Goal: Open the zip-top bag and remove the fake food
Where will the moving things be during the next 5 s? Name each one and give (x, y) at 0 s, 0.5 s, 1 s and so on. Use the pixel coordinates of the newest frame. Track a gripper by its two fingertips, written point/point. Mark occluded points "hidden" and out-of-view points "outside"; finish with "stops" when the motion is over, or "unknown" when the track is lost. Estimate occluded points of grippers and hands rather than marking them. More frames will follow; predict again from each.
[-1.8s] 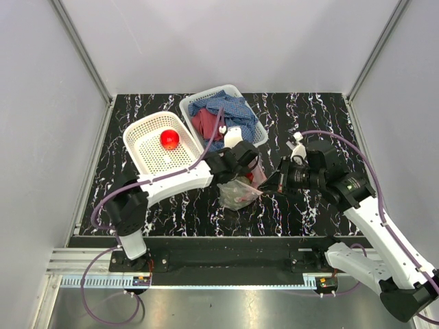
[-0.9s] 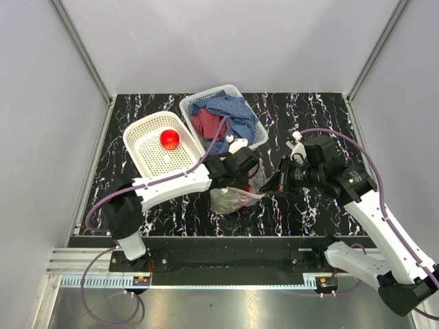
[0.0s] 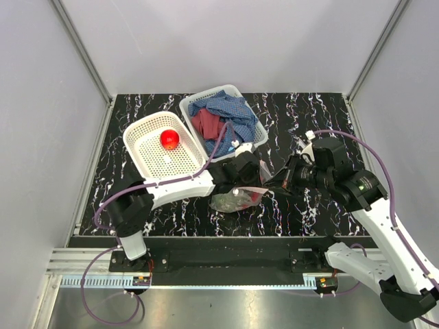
clear dotted zip-top bag: (241, 188) (244, 187) (244, 185) (239, 188) (233, 195) (227, 197) (229, 200) (232, 200) (234, 196) stops
red chili pepper: (252, 197) (248, 197) (243, 197) (238, 193) (234, 195) (234, 194) (249, 178) (239, 143) (185, 120) (178, 157) (185, 167)
green netted melon: (227, 197) (232, 191) (231, 188) (223, 197) (220, 212) (212, 215) (216, 216) (219, 217) stops
robot's left gripper: (253, 186)/(261, 186) (252, 183)/(261, 184) (254, 184)/(260, 185) (243, 188)/(248, 189) (243, 189)/(248, 190) (240, 190)/(245, 192) (249, 190)/(253, 193) (262, 137)/(267, 138) (175, 96)/(180, 92) (177, 152)/(182, 150) (181, 162)/(199, 158)

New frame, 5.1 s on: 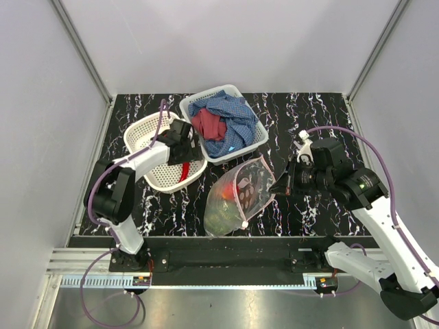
clear dotted zip-top bag: (237, 196) (234, 195) (233, 198) (239, 200) (241, 202) (242, 201) (244, 199) (247, 195) (247, 191) (246, 190) (243, 191)
dark red round fruit: (230, 190) (228, 189) (231, 187) (240, 187) (245, 187) hidden hidden hidden hidden (249, 177) (230, 166)
orange peach: (228, 193) (225, 192) (236, 192) (253, 195) (254, 195) (257, 199) (258, 199) (261, 191) hidden hidden (244, 188)
green netted melon: (222, 217) (221, 217) (228, 215) (238, 215) (238, 214) (239, 213) (240, 212) (242, 206) (241, 204) (239, 206) (237, 211)
robot's left gripper: (180, 162)/(200, 158) (208, 155)/(224, 154) (244, 156)/(256, 158) (239, 172)/(247, 173) (245, 181)/(255, 182) (241, 187)/(249, 188) (234, 187)/(255, 191) (240, 179)/(256, 181) (241, 177)/(252, 179) (246, 184)/(258, 188) (219, 146)/(230, 149)
robot's right gripper: (271, 190)/(271, 190) (265, 189)/(265, 189) (258, 176)/(258, 176) (258, 175)/(258, 175) (262, 184)/(262, 184) (265, 185)/(265, 185) (266, 187)/(266, 187) (268, 186)/(268, 186) stops

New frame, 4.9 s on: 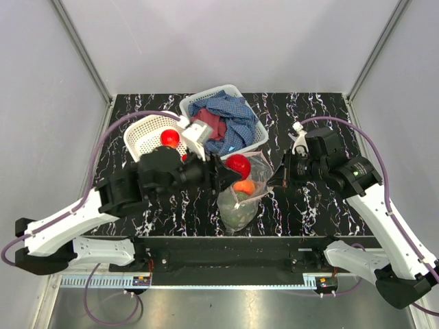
dark red round fruit: (237, 167) (212, 166) (187, 166) (170, 172) (168, 180) hidden hidden hidden hidden (164, 172) (164, 172)
orange peach: (244, 188) (244, 187) (243, 187) (243, 186) (242, 186) (244, 187) (247, 188) (246, 188) (249, 190) (255, 192) (260, 196)
robot's left gripper: (230, 168)/(240, 174) (180, 120)/(192, 115) (167, 164)/(177, 161) (160, 167)/(180, 164) (205, 152)/(221, 152) (247, 164)/(253, 166) (249, 165)/(254, 167) (260, 158)/(264, 159) (254, 172)/(256, 173) (246, 178)/(249, 179) (251, 185)/(259, 189)
robot's right gripper: (269, 183)/(269, 183) (269, 185)/(269, 185) (268, 181)/(268, 181) (265, 180)/(265, 180) (262, 178)/(262, 178) (262, 174)/(262, 174) (262, 173)/(262, 173) (263, 170)/(263, 170) (266, 173)/(266, 173) (267, 176)/(267, 176) (270, 180)/(270, 180)

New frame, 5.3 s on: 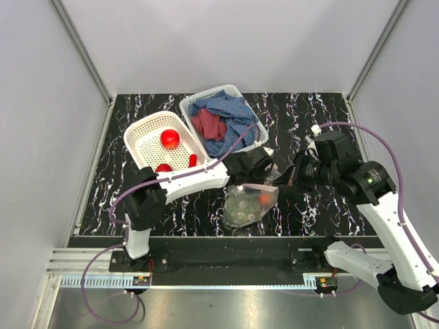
clear dotted zip-top bag: (252, 195) (252, 198) (256, 198) (260, 197) (262, 200) (257, 200) (254, 198) (244, 194) (228, 190) (231, 194) (237, 196)
orange peach: (263, 198) (264, 199) (268, 201) (273, 202) (277, 204) (272, 199) (270, 195) (261, 190) (240, 187) (245, 194) (251, 197)
green netted melon: (242, 208) (243, 212) (247, 211) (251, 209) (255, 212) (251, 213) (249, 212) (243, 208) (224, 205) (225, 206) (230, 207)
robot's left gripper: (255, 191)/(259, 193) (252, 191)/(261, 193) (253, 189)/(270, 194) (262, 186)/(277, 192) (274, 191)/(278, 193) (251, 189)/(251, 189) (247, 189)/(254, 192) (217, 175)/(228, 177) (224, 182)/(228, 182) (237, 187)/(243, 188) (237, 187)/(254, 191)
robot's right gripper: (275, 184)/(275, 184) (276, 187)/(276, 187) (277, 188)/(277, 188) (279, 190)/(279, 190) (281, 192)/(281, 192) (279, 193)/(279, 193) (275, 185)/(275, 185) (245, 156)/(245, 156) (250, 184)/(250, 184) (251, 182)/(251, 182) (253, 179)/(253, 179)

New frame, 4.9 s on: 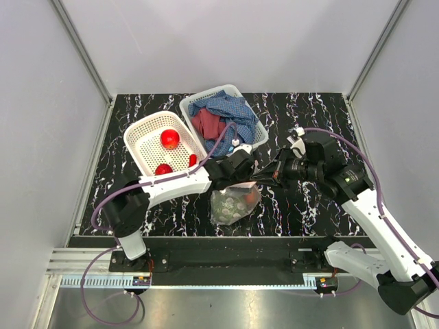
clear dotted zip-top bag: (235, 195) (239, 197) (240, 197) (237, 191) (236, 191) (235, 193) (231, 192) (216, 190) (211, 188) (208, 184) (212, 185)
orange peach: (250, 197) (254, 199) (255, 200) hidden hidden hidden hidden (236, 193) (233, 189) (226, 183) (220, 183)
green netted melon: (228, 206) (233, 208) (233, 208) (226, 205) (224, 206) (222, 211) (223, 211) (213, 214) (210, 212) (214, 207) (222, 205)
robot's left gripper: (237, 186)/(250, 189) (242, 189)/(259, 194) (245, 189)/(256, 192) (240, 178)/(253, 182) (233, 181)/(246, 186) (236, 187)/(248, 192) (234, 183)/(246, 185) (225, 186)/(235, 188) (222, 183)/(229, 183) (217, 179)/(225, 179) (205, 179)/(214, 179)
robot's right gripper: (252, 178)/(252, 178) (254, 180)/(254, 180) (257, 184)/(257, 184) (268, 190)/(268, 190) (262, 181)/(262, 181) (263, 183)/(263, 183) (257, 181)/(268, 188) (250, 197)/(266, 203) (237, 198)/(245, 200) (242, 198)/(242, 198) (252, 207)/(253, 207)

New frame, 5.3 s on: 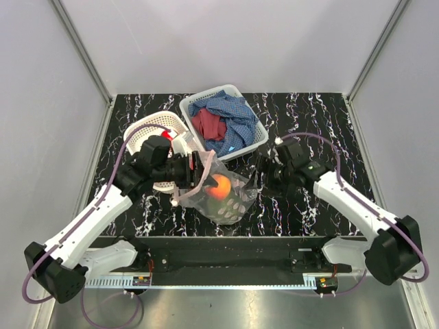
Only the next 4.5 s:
clear dotted zip-top bag: (215, 188) (227, 188) (238, 188) (242, 187) (244, 190) (244, 192) (243, 193) (242, 193) (243, 194) (245, 196)
orange peach: (218, 186) (225, 182) (232, 178) (201, 146) (172, 135) (174, 153) (171, 155) hidden hidden (173, 156)
green netted melon: (224, 205) (230, 205) (236, 205) (239, 203) (242, 206) (242, 208) (243, 211) stops
robot's left gripper: (207, 184)/(216, 183) (221, 184)/(232, 182) (220, 179)/(232, 179) (183, 145)/(197, 142) (165, 139)/(178, 133) (164, 151)/(182, 145) (175, 145)/(192, 141) (232, 170)/(237, 171) (240, 173)/(241, 173) (242, 181)/(250, 182)
robot's right gripper: (246, 187)/(264, 194) (245, 161)/(265, 172) (253, 176)/(259, 179) (259, 179)/(259, 179) (259, 180)/(259, 180) (256, 180)/(256, 180) (253, 181)/(253, 181) (248, 178)/(248, 178) stops

